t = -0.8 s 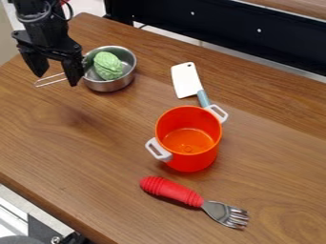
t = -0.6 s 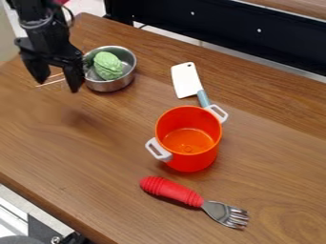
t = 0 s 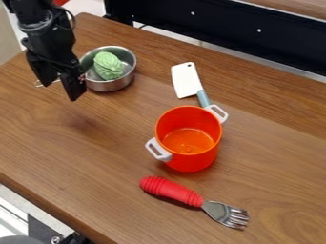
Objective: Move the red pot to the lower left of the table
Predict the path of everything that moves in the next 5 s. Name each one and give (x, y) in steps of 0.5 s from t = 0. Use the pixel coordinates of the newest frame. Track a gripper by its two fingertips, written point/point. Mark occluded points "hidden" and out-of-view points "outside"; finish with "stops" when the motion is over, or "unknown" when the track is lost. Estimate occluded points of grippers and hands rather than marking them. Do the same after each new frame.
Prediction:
red pot with white handles: (188, 138) (188, 138) (188, 138) (188, 138) (188, 137) (188, 137) (187, 137) (177, 128) (138, 118) (88, 117) (77, 124)
black robot gripper: (46, 86)/(73, 100) (78, 83)/(112, 93) (106, 97)/(143, 108) (130, 109)/(168, 120) (139, 114)/(166, 122) (147, 119)/(164, 124) (155, 124)/(161, 126) (145, 114)/(152, 117) (115, 97)/(120, 101) (82, 90)/(83, 94) (78, 94)/(77, 101)

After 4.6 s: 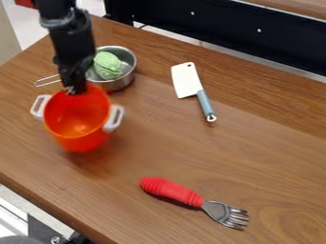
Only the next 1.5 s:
red pot with white handles: (77, 118) (77, 125) (76, 132) (76, 139)
black robot gripper: (76, 90)/(76, 95) (79, 95)/(77, 103) (81, 100)/(78, 110) (84, 104)/(78, 118)

